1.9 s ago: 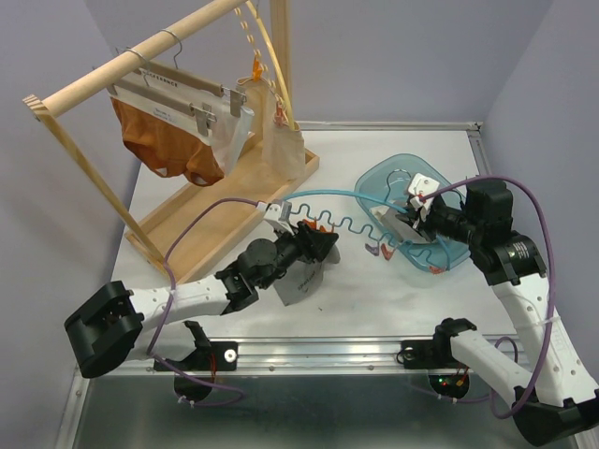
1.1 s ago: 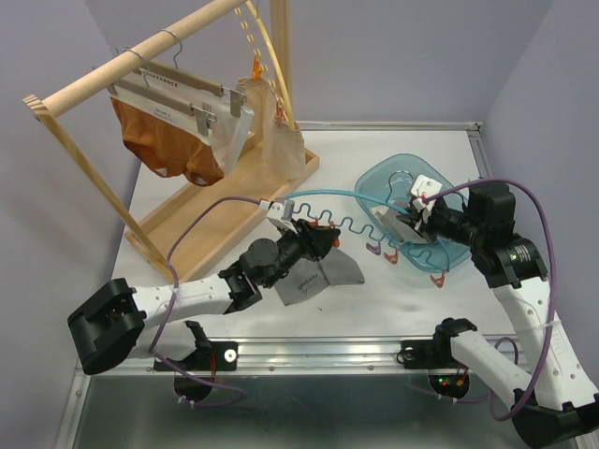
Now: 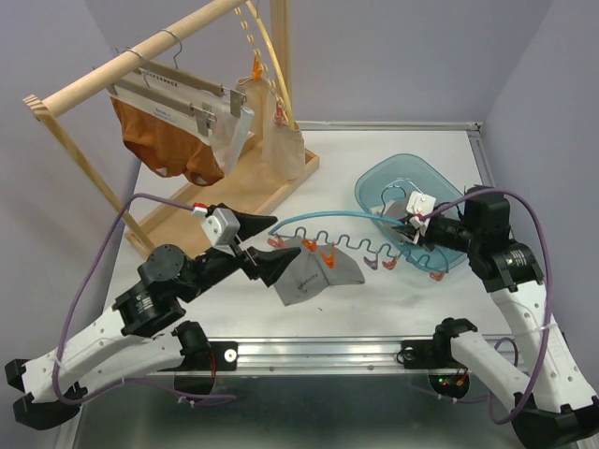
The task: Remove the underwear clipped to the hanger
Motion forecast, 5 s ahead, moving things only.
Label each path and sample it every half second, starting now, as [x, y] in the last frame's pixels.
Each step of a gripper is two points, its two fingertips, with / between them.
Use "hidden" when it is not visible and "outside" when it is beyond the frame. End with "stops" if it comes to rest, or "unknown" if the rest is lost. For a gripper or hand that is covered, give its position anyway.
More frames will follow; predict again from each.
blue clip hanger: [358, 235] [354, 260] [352, 263] [352, 263] [351, 262] [336, 259] [311, 244] [294, 226] [253, 231] [208, 234] [202, 233]
robot's left gripper: [280, 219]/[303, 247] [298, 218]/[315, 244] [308, 241]/[316, 267] [305, 255]/[311, 271] [310, 266]/[310, 267] [301, 264]/[303, 267] [280, 253]/[282, 256] [257, 241]/[259, 244] [204, 262]/[206, 264] [160, 273]/[163, 276] [160, 268]/[162, 270]
robot's right gripper: [392, 225]/[393, 222] [385, 243]/[385, 239] [384, 245]/[384, 242] [384, 245]/[384, 242] [384, 245]/[384, 242] [383, 258]/[390, 218] [405, 215]/[432, 180] [407, 205]/[439, 180] [409, 201]/[444, 181] [404, 203]/[439, 185] [404, 201]/[438, 184]

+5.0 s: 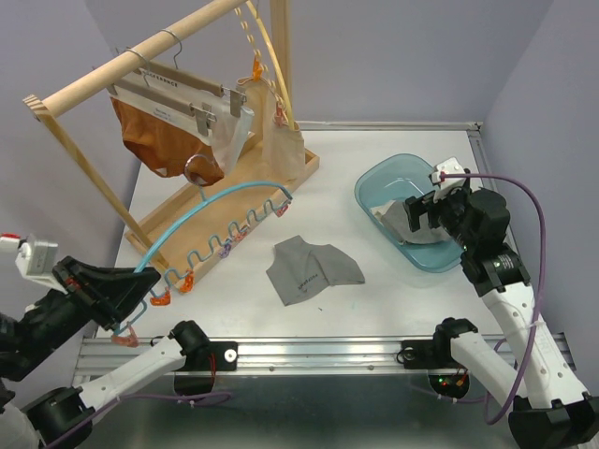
blue clip hanger: [202, 233] [245, 197] [236, 171] [232, 155] [232, 161] [197, 178] [212, 191] [216, 176] [220, 159] [224, 141] [226, 115]
robot's left gripper: [160, 268]/[162, 269] [209, 211]/[212, 212] [211, 186]/[215, 186] [208, 168]/[212, 168] [214, 176]/[218, 176] [176, 200]/[180, 200] [187, 212]/[191, 212] [192, 202]/[196, 203] [203, 173]/[207, 174] [209, 154]/[214, 154] [223, 126]/[227, 126]

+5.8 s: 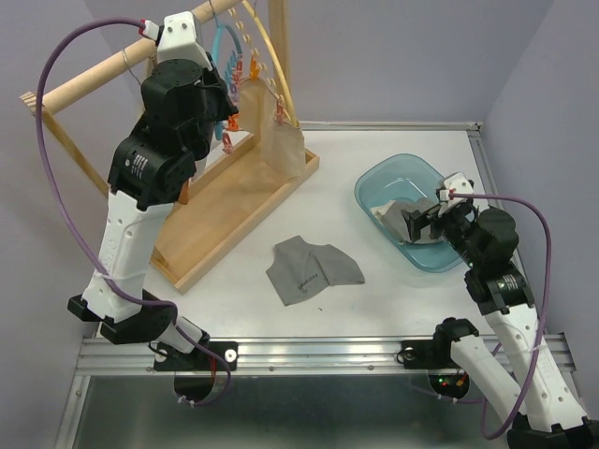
blue clip hanger: [228, 73] [228, 79] [234, 73] [241, 67] stops
gray underwear with lettering: [313, 269] [313, 269] [313, 269] [313, 269] [313, 269] [313, 269] [313, 269] [310, 269] [317, 267] [354, 233] [403, 195]
yellow clip hanger: [265, 59] [263, 57] [263, 57] [263, 55] [259, 50] stops
robot's left gripper: [217, 83]/[222, 82] [223, 94]/[229, 93] [203, 87]/[229, 80] [195, 134]/[225, 140] [215, 204]/[240, 224] [220, 225]/[245, 242] [218, 228]/[244, 245] stops
robot's right gripper: [402, 208]/[436, 189] [402, 209]/[436, 189] [389, 225]/[415, 197] [374, 275]/[375, 239] [357, 295]/[349, 263] [343, 290]/[338, 260] [342, 291]/[339, 261] [336, 272]/[336, 264] [340, 260]/[340, 260] [378, 206]/[378, 206] [424, 165]/[424, 165]

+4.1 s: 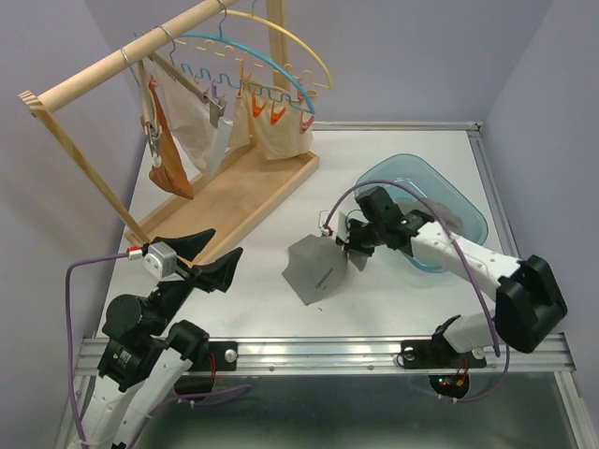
blue clip hanger: [246, 70] [244, 69] [243, 68] [242, 69] [240, 71] [238, 73] [242, 71] [234, 76] [239, 74] [237, 77] [233, 78]
gray underwear with lettering: [321, 267] [365, 221] [416, 192] [431, 178] [418, 192] [411, 209] [409, 215] stops
robot's right gripper: [346, 249]/[346, 249] [389, 192]/[389, 192] [435, 159]/[435, 158] [461, 149]/[462, 149] [434, 171]/[437, 169] [416, 190]/[443, 170] [374, 190]/[387, 159] [340, 136]/[356, 106] [313, 112]/[332, 88] [290, 94]/[307, 75] [281, 90]/[292, 79]

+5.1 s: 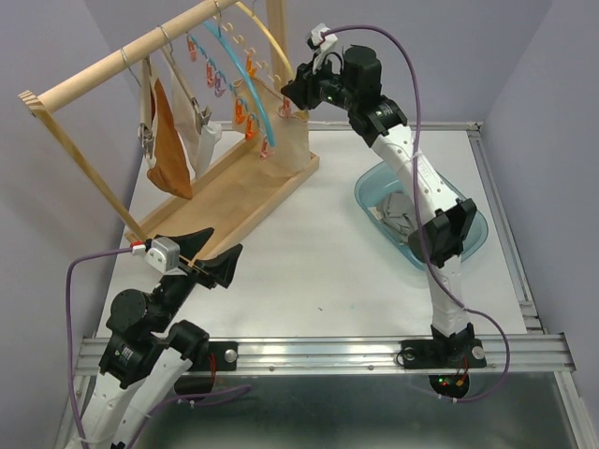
yellow clip hanger: [264, 54] [267, 48] [271, 48] [276, 42] [300, 77] [335, 132] [357, 169] [349, 187] [344, 194] [340, 199] [339, 200]
beige underwear: [274, 124] [275, 121] [291, 121] [292, 120] [316, 152] [346, 201] [371, 232] [371, 243] [367, 249] [363, 254] [363, 254]
robot's left gripper: [214, 227]/[241, 242] [214, 227]/[242, 242] [214, 227]/[242, 242] [214, 227]/[242, 242] [214, 227]/[242, 242] [219, 225]/[248, 242] [250, 217]/[273, 233] [275, 212]/[295, 230] [302, 209]/[323, 233] [316, 213]/[336, 235] [328, 209]/[346, 228]
robot's right gripper: [282, 89]/[289, 82] [287, 74]/[289, 72] [289, 70]/[292, 68] [297, 64]/[300, 62] [318, 91]/[321, 89] [362, 156]/[365, 153] [389, 202]/[391, 199] [386, 215]/[388, 211] [383, 221]/[385, 218] stops

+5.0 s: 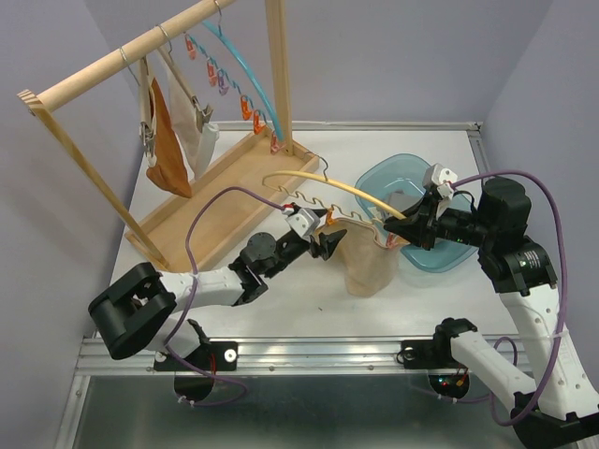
beige underwear: [363, 254] [363, 254] [368, 273] stops
robot's left gripper: [327, 210]/[346, 228] [335, 212]/[338, 215] [327, 209]/[342, 223] [310, 218]/[328, 238] [351, 248]/[368, 270] [376, 243]/[400, 261] [381, 231]/[408, 245] [383, 226]/[406, 236] [383, 225]/[402, 233] [383, 229]/[404, 239] [382, 233]/[402, 244]

